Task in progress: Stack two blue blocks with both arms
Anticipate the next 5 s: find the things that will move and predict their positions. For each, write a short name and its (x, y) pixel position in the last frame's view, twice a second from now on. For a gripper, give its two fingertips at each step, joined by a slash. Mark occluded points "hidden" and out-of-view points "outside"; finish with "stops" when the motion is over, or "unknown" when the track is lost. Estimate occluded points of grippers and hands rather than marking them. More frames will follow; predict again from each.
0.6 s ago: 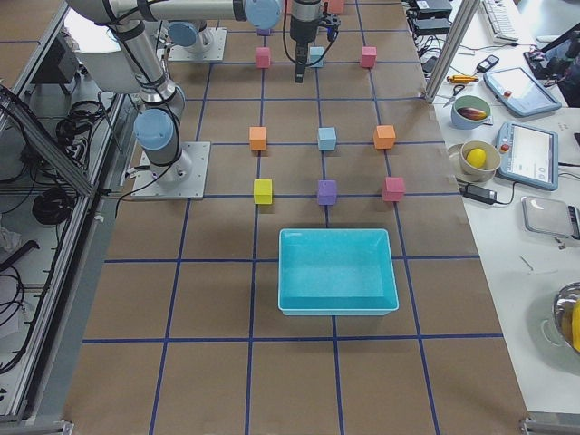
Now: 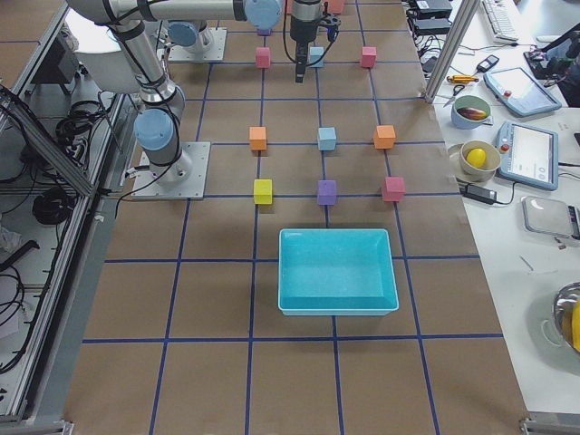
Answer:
light blue block: (327, 139) (327, 139) (327, 139) (327, 139) (327, 139) (327, 139) (322, 132) (307, 112) (293, 93) stops
light blue block: (316, 57) (316, 57) (316, 57) hidden hidden hidden (316, 57) (316, 57) (316, 57) (320, 50) (325, 41)
left gripper: (299, 82)/(299, 73) (311, 93)/(311, 84) (322, 104)/(322, 95) (335, 124)/(335, 114) (336, 135)/(336, 125) (330, 140)/(330, 131) (321, 137)/(321, 127) (306, 117)/(306, 109) (292, 98)/(292, 90) stops
right gripper: outside outside outside outside outside outside (323, 46)/(323, 39) (319, 53)/(319, 45) (315, 60)/(315, 52) (318, 54)/(318, 46) (322, 45)/(322, 38)

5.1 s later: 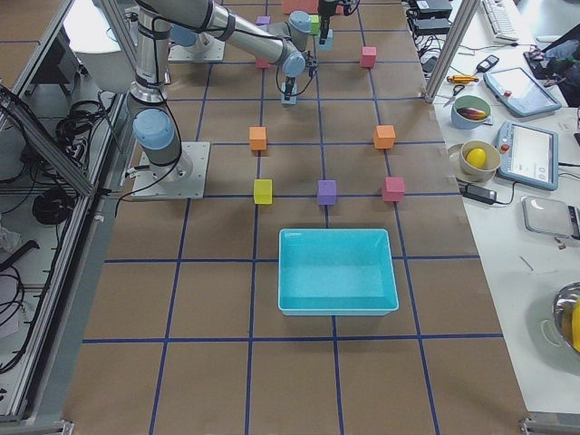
light blue block: (325, 40) hidden hidden hidden hidden (294, 82) (291, 80) stops
left gripper: (287, 99)/(287, 90) (297, 98)/(297, 89) (307, 97)/(307, 88) (312, 95)/(312, 86) (312, 91)/(312, 82) (311, 86)/(311, 77) (306, 85)/(306, 76) (302, 83)/(302, 74) stops
right gripper: (323, 43)/(323, 36) (318, 44)/(318, 37) (313, 44)/(313, 38) (307, 52)/(307, 45) (299, 68)/(299, 62) (291, 85)/(292, 78) (288, 85)/(289, 77) (285, 84)/(286, 76) (287, 72)/(288, 65) (290, 56)/(291, 48) (294, 40)/(294, 33)

